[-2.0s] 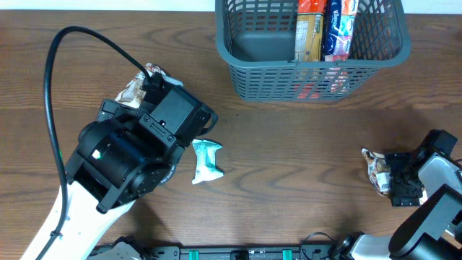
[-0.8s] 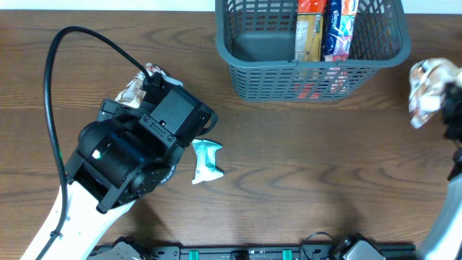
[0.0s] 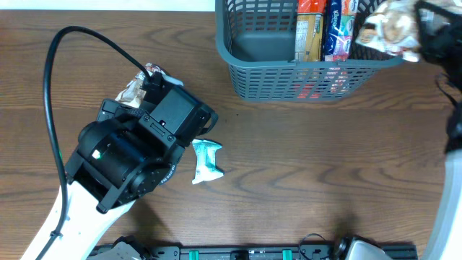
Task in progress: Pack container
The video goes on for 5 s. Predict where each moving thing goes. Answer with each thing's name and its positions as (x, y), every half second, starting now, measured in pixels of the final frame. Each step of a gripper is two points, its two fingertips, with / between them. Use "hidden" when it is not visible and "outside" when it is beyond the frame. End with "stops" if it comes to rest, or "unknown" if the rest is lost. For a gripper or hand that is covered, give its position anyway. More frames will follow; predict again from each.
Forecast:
cream and brown snack pouch: (397, 27) (361, 29) (376, 12) (356, 23) (342, 30) stops
robot's left gripper: (112, 111)/(162, 128) (112, 111)/(162, 128) (112, 111)/(162, 128) (113, 111)/(162, 128) (113, 111)/(162, 128) (119, 107)/(169, 123) (132, 119)/(180, 137) (74, 119)/(125, 105) (80, 137)/(111, 104) (92, 115)/(135, 111) (103, 90)/(141, 102)
robot's right gripper: (415, 6)/(415, 6) (369, 12)/(370, 12) outside (369, 20)/(371, 20) (352, 23)/(375, 25) outside outside outside outside (458, 61)/outside (429, 57)/outside

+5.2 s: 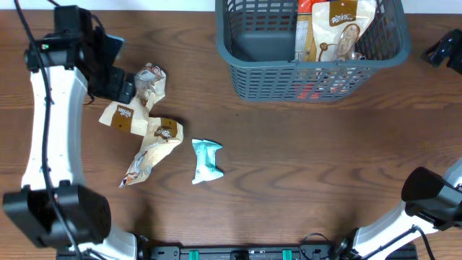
cream and brown snack pouch: (137, 100) (137, 100) (139, 101) (146, 91) (159, 64) (173, 38) (213, 15) (256, 8) (267, 22) (270, 29) (271, 32)
robot's left gripper: (89, 83)/(128, 93) (110, 96)/(142, 105) (118, 93)/(148, 102) (124, 104)/(153, 111) (137, 103)/(138, 103) (159, 51)/(160, 51) outside outside (254, 7)/(256, 8) (244, 7)/(265, 15) (243, 5)/(269, 17)

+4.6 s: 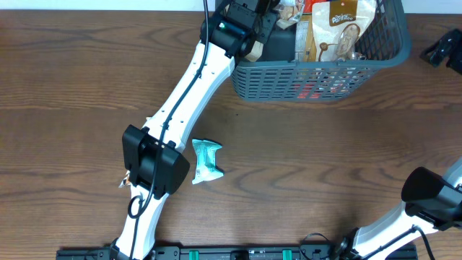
cream and brown snack pouch: (270, 30) (271, 34) (263, 65) stops
robot's left gripper: (244, 6)/(266, 16) (245, 5)/(274, 18) outside/(283, 4) (106, 64)/(163, 87) (105, 88)/(159, 104) (123, 133)/(163, 143) (142, 136)/(177, 144) (118, 134)/(154, 126) (155, 152)/(168, 117) (160, 176)/(158, 142) (141, 159)/(131, 126)

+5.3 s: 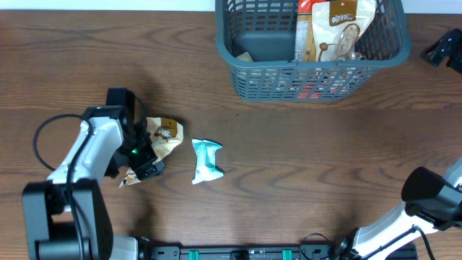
cream and brown snack pouch: (154, 149) (154, 149) (154, 153) (154, 154) (170, 113) (226, 46) (241, 35) (246, 39) (251, 42) (255, 43) (258, 43)
robot's left gripper: (159, 174)/(146, 147) (160, 174)/(146, 149) (152, 174)/(147, 165) (150, 171)/(150, 170) (150, 107)/(151, 107) outside outside (247, 11)/(249, 10) (237, 16)/(257, 6) (234, 15)/(259, 9) (151, 58)/(204, 60)

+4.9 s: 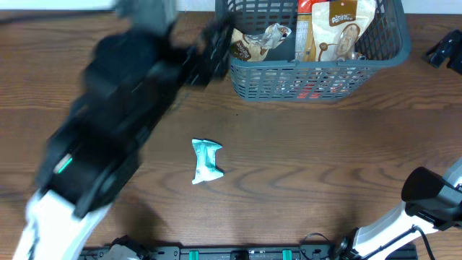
robot's left gripper: (168, 27)/(219, 28) (127, 122)/(179, 126) (169, 133)/(208, 127) (173, 140)/(209, 133) (169, 166)/(206, 159) (173, 166)/(208, 159) (172, 154)/(205, 144) (174, 154)/(208, 145) (183, 160)/(216, 156) (186, 160)/(213, 157) (187, 163)/(213, 158)
robot's right gripper: (429, 58)/outside (426, 56)/outside (421, 54)/(457, 77) (421, 54)/(457, 77) (420, 54)/(457, 77) (419, 53)/(456, 76) (405, 50)/(442, 71) (403, 50)/(439, 70) (404, 50)/(441, 71) stops

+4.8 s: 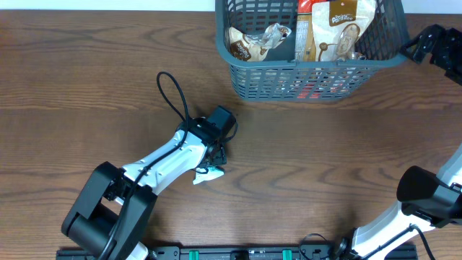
small teal packet: (207, 161) (207, 161) (204, 163) (207, 96) (242, 43) (269, 4) hidden hidden hidden (255, 56) (255, 56)
robot's left gripper: (186, 161)/(213, 157) (199, 161)/(206, 160) (192, 168)/(194, 168) (187, 85)/(189, 84) (233, 41)/(235, 40) (258, 21)/(260, 21) (247, 37)/(270, 38) (242, 34)/(276, 38) (212, 7)/(256, 11) (111, 62)/(170, 66) (17, 119)/(92, 115)
robot's right gripper: (406, 52)/(444, 72) (406, 52)/(444, 72) (406, 52)/(444, 72) (406, 52)/(444, 72) (406, 52)/(444, 72) (406, 52)/(444, 72) (406, 52)/(444, 72) (406, 52)/(444, 72) (402, 51)/(439, 68) (404, 78)/(452, 91) (368, 158)/(419, 161)

